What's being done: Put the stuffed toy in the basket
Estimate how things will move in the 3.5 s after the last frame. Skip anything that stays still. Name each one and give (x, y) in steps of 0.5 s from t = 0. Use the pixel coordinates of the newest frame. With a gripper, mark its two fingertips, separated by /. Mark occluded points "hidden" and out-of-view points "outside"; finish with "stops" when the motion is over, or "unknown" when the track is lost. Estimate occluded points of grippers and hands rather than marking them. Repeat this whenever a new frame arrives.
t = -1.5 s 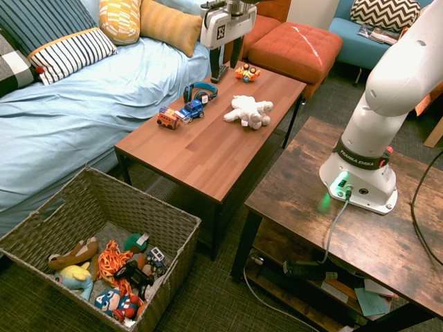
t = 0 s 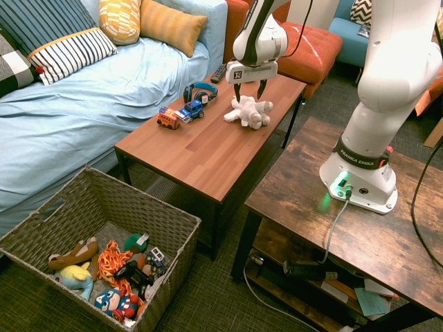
white stuffed animal: (248, 111) (248, 111) (248, 111) (243, 111) (216, 86) (174, 95) (125, 126) (91, 178)
gripper: (256, 99)/(238, 102) (256, 109)/(239, 112) (254, 111)/(239, 113) (244, 110)/(236, 112) (212, 81)/(209, 82) (173, 90)/(169, 92) (110, 119)/(106, 121) (87, 183)/(83, 186)

